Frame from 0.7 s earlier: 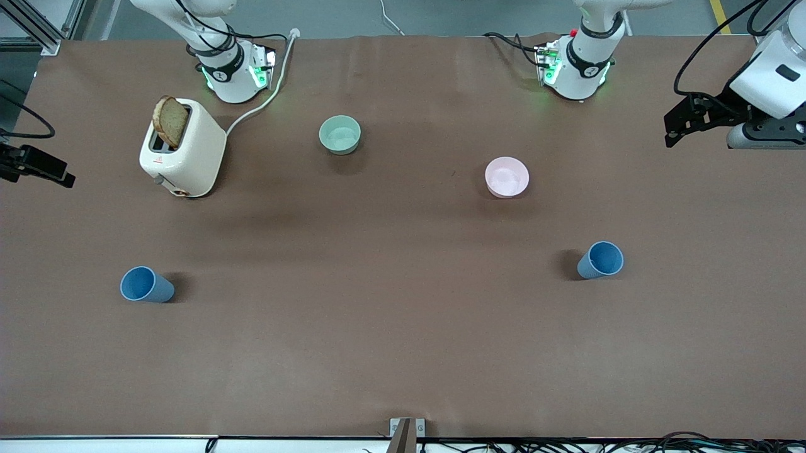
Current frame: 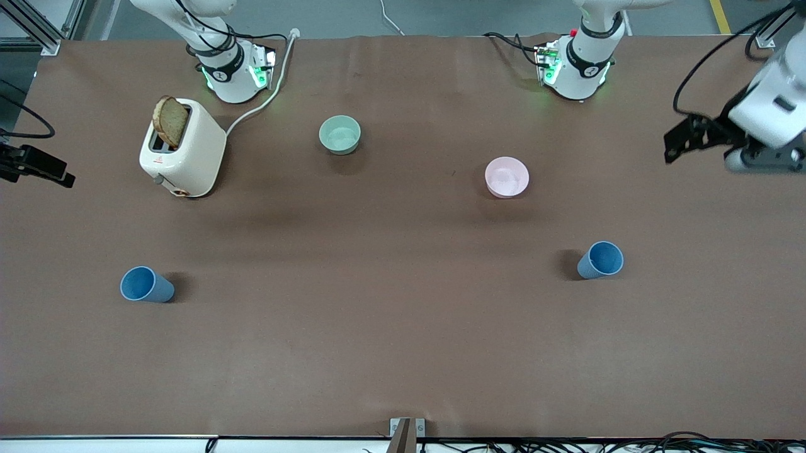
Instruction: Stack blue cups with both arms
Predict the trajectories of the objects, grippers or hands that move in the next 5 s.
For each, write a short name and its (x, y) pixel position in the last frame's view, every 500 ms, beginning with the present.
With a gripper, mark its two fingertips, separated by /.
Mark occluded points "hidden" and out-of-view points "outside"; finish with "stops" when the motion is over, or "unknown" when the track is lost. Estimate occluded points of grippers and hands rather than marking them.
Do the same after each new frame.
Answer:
blue cup: (147, 284) (147, 284) (147, 284) (147, 284) (147, 285) (141, 284) (125, 267) (180, 252) (236, 237) (291, 223) (346, 221)
blue cup: (601, 260) (601, 260) (601, 260) (601, 260) (601, 263) (594, 268) (531, 266) (485, 254) (438, 241) (397, 230) (397, 230)
robot's left gripper: (668, 161)/(722, 162) (640, 246)/(682, 245) (617, 255)/(652, 253) (611, 263)/(643, 261) (606, 266)/(624, 265) (615, 273)/(616, 272) (531, 262)/(532, 261) (422, 224)/(423, 224) (405, 225)/(408, 223) (393, 227)/(419, 214) (518, 229)/(558, 211)
robot's right gripper: (21, 178)/(72, 183) (28, 208)/(77, 209) (72, 271)/(110, 272) (103, 281)/(138, 281) (119, 286)/(137, 286) (123, 288)/(125, 288) (92, 263)/(94, 263) (100, 225)/(102, 225) (191, 220)/(194, 220) (275, 222)/(277, 222) (359, 213)/(361, 213)

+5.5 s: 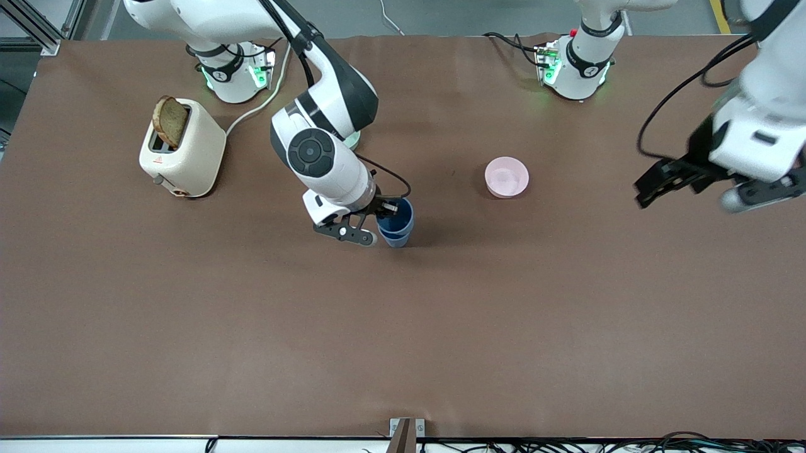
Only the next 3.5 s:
robot's left gripper: (641, 203)/(689, 190) (692, 156)/(749, 152) (685, 160)/(742, 160) (654, 162)/(706, 165) (665, 159)/(718, 163) (682, 160)/(738, 162) (685, 158)/(741, 161) (682, 151)/(738, 154)
robot's right gripper: (381, 213)/(383, 214) (386, 208)/(388, 208) (386, 205)/(388, 206) (384, 207)/(387, 208) (373, 209)/(393, 213) (298, 203)/(339, 214) (140, 207)/(184, 216) (39, 178)/(87, 183)

